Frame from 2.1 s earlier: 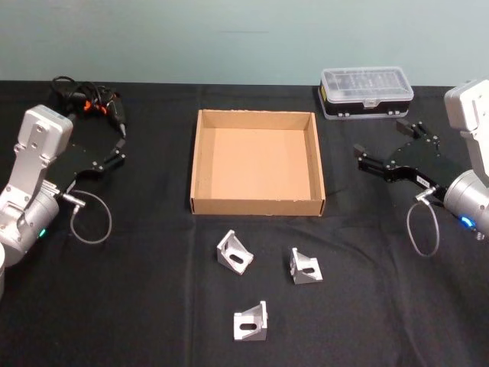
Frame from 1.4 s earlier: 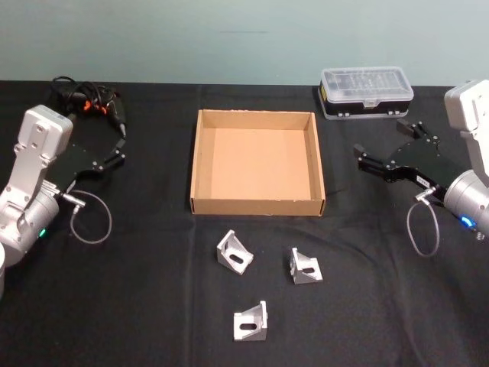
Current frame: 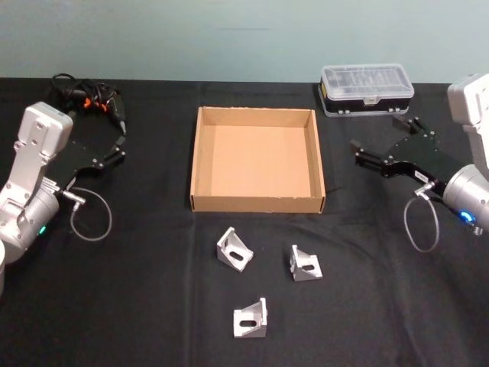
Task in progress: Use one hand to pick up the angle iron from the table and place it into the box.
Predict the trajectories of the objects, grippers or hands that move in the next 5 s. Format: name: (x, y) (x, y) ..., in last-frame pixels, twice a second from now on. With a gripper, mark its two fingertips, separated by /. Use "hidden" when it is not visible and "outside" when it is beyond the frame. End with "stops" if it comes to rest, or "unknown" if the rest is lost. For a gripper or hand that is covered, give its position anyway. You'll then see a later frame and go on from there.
robot's right gripper: (353, 146)/(393, 121) (345, 122)/(384, 91) (321, 148)/(347, 103) (316, 212)/(328, 162) (315, 260)/(322, 211) (311, 279)/(317, 232) (302, 283)/(307, 237) (297, 287)/(299, 241) (297, 289)/(298, 243) (293, 283)/(295, 247) (293, 275)/(294, 252)

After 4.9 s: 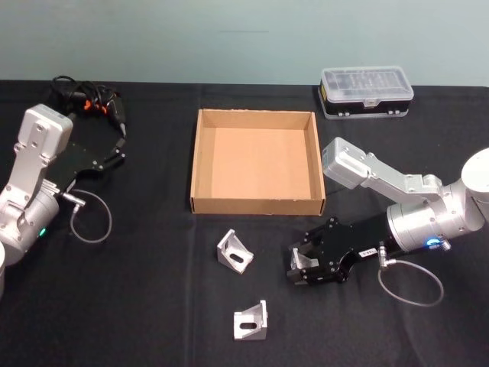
silver angle bracket: (304, 265) (299, 224) (297, 147) (298, 106) (291, 114) (284, 127) (277, 140) stops
robot's right gripper: (293, 275)/(294, 253) (289, 247)/(292, 224) (283, 144)/(295, 124) (282, 107)/(297, 92) (276, 120)/(291, 107) (272, 132)/(287, 120) (266, 133)/(283, 119) (263, 135)/(293, 112) (273, 120)/(306, 91) (264, 149)/(298, 112) (244, 208)/(275, 169)

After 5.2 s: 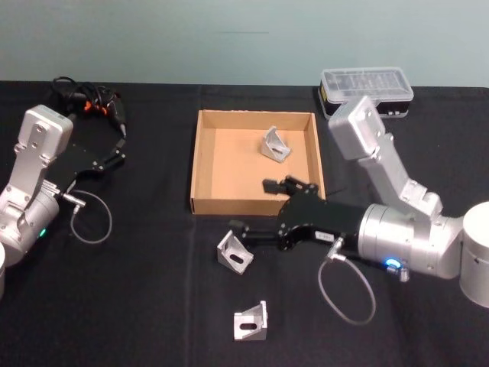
silver angle bracket: (234, 252) (234, 252) (234, 252) (234, 252) (234, 252) (233, 251) (232, 245) (227, 224) (235, 204) (263, 186) (290, 168)
robot's right gripper: (234, 227)/(264, 187) (225, 262)/(253, 220) (232, 268)/(259, 227) (228, 263)/(255, 225) (214, 263)/(241, 225) (210, 265)/(235, 228) (216, 259)/(229, 239) (216, 250)/(228, 232) (210, 187)/(224, 168) (262, 148)/(277, 131) (290, 162)/(305, 147)

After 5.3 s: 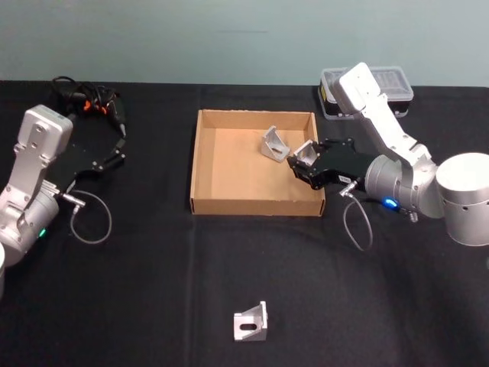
silver angle bracket: (307, 158) (298, 159) (281, 167) (277, 169) stops
robot's right gripper: (293, 160)/(308, 147) (284, 164)/(299, 150) (281, 169)/(300, 152) (277, 172)/(309, 143) (282, 151)/(317, 118) (288, 169)/(318, 125) (289, 248)/(305, 194) (284, 313)/(288, 252) (284, 342)/(286, 282) (278, 348)/(279, 288) (263, 345)/(264, 287)

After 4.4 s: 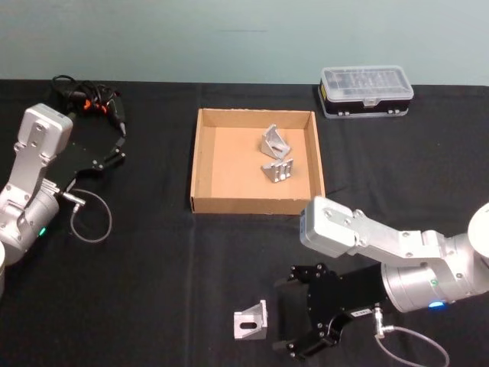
silver angle bracket: (251, 322) (251, 322) (251, 322) (251, 322) (251, 322) (248, 317) (234, 258) (243, 161) (247, 127) (238, 138) (229, 149)
robot's right gripper: (280, 348)/(280, 288) (265, 344)/(266, 287) (260, 347)/(260, 290) (257, 350)/(256, 293) (255, 337)/(255, 298) (254, 327)/(254, 301) (235, 274)/(237, 246) (246, 162)/(257, 138) (248, 134)/(261, 115) (240, 152)/(252, 135) (227, 155)/(238, 139)

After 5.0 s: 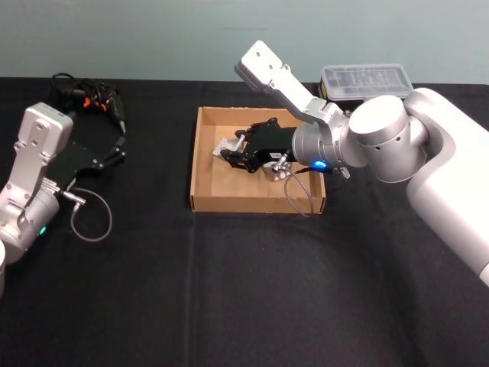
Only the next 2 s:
silver angle bracket: (228, 149) (231, 162) (232, 169) stops
robot's right gripper: (226, 155)/(238, 139) (225, 167)/(242, 144) (224, 160)/(254, 127) (283, 135)/(325, 106) (343, 152)/(388, 129)

